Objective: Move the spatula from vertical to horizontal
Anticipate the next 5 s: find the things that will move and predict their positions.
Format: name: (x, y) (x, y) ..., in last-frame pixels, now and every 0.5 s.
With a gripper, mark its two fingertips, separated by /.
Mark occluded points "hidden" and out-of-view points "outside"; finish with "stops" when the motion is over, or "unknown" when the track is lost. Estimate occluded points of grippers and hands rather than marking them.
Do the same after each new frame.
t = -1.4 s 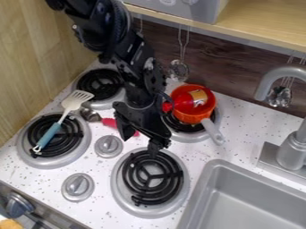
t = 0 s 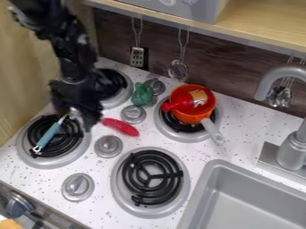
white spatula with blue handle: (63, 119) (63, 119) (63, 119) (66, 120) (68, 123) (65, 118) (75, 118) (92, 125) (95, 136) (95, 146) (94, 154)
black robot gripper: (62, 117)/(87, 131) (45, 127)/(70, 139) (40, 132)/(64, 142) (50, 132)/(66, 139) (55, 132)/(67, 138) (52, 125)/(63, 131) (66, 130)/(79, 131) (94, 140)/(106, 136) (103, 150)/(114, 143) (106, 160)/(115, 152) (106, 168)/(113, 158)

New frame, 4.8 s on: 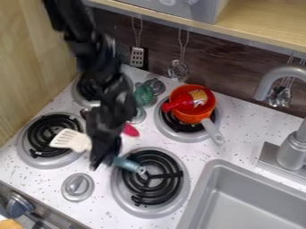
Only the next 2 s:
black robot gripper: (108, 166)/(115, 157) (102, 171)/(115, 155) (97, 171)/(117, 149) (100, 152)/(126, 137) (107, 126)/(140, 123)

